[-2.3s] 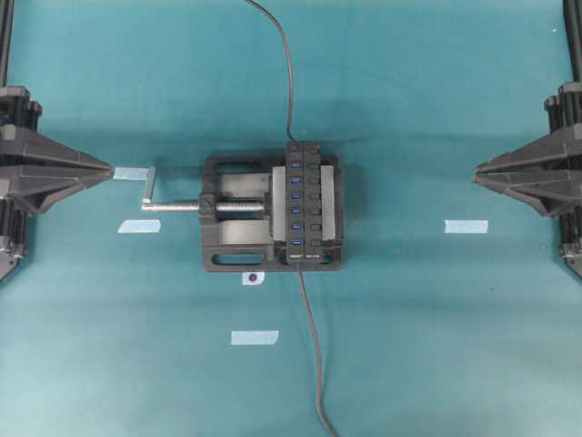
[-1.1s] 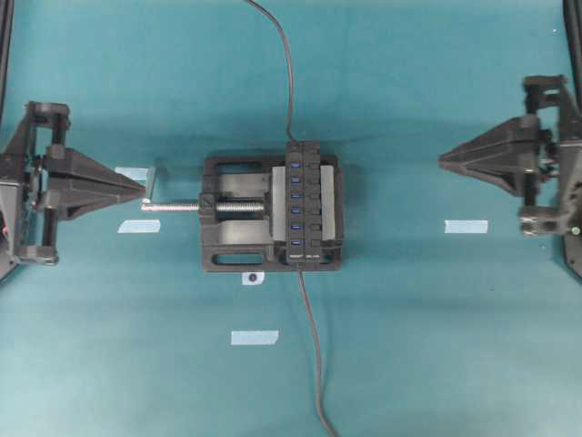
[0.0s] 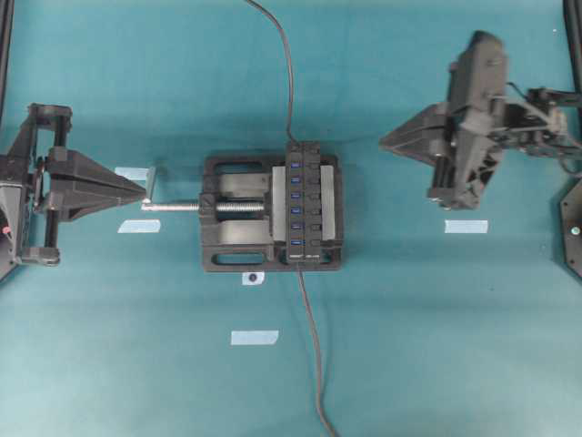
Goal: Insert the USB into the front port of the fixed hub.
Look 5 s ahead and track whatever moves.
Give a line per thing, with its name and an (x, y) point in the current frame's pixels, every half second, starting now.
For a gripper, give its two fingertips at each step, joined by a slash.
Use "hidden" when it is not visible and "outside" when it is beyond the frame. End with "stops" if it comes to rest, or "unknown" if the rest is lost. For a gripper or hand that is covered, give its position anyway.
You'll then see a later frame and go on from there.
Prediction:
robot's right gripper: (387, 141)/(387, 140) (355, 136)/(355, 136) (328, 137)/(328, 137) (319, 140)/(319, 140) (317, 139)/(317, 139) (313, 144)/(315, 131) (301, 165)/(308, 114) (293, 166)/(299, 116) (293, 162)/(299, 119) (293, 156)/(298, 125) (294, 145)/(295, 138)

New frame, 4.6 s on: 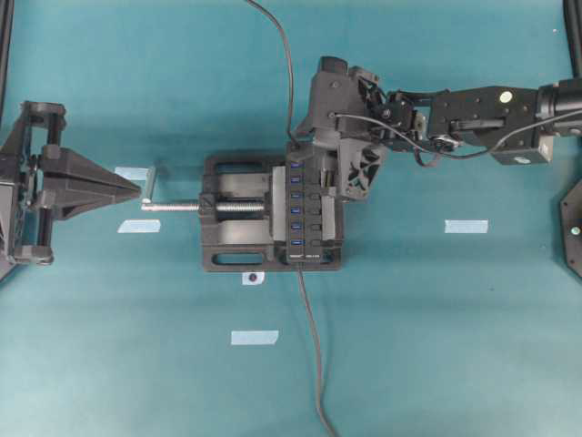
black USB cable plug: (295, 147) (293, 146) (293, 144) (294, 140) (298, 147) (298, 171) (297, 203) (296, 220) (296, 229) (294, 236) (294, 238)
robot's right gripper: (294, 153)/(297, 128) (294, 145)/(295, 137) (294, 144)/(295, 137) (298, 138)/(299, 130) (301, 142)/(302, 134) (298, 171)/(299, 163) (296, 201)/(296, 193) (295, 220)/(296, 213) (295, 227)/(296, 219) (291, 235)/(292, 228) (292, 237)/(293, 230)

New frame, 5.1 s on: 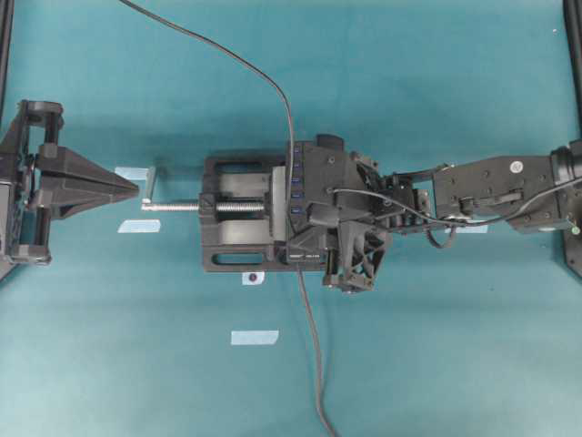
robot's right gripper: (293, 237)/(293, 230) (293, 232)/(293, 225) (295, 233)/(296, 226) (297, 236)/(298, 229) (294, 236)/(295, 229) (296, 239)/(297, 232) (296, 242)/(297, 235) (300, 244)/(301, 237) (299, 245)/(300, 238) (298, 245)/(299, 238) (297, 252)/(299, 231)

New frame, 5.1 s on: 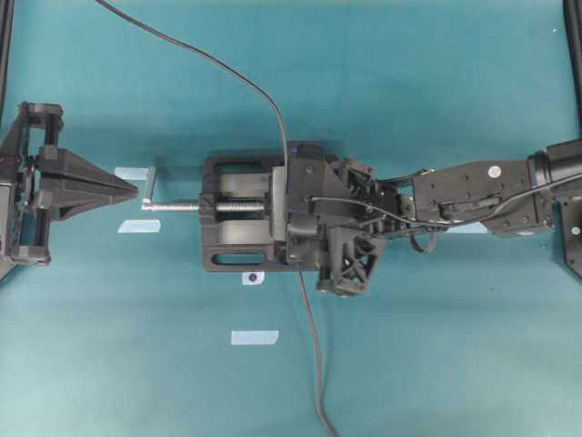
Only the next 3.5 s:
robot's right gripper: (297, 258)/(300, 226) (295, 253)/(301, 208) (296, 253)/(301, 207) (297, 251)/(303, 205) (309, 253)/(313, 206) (324, 256)/(327, 208) (335, 255)/(338, 207) (339, 256)/(341, 208)

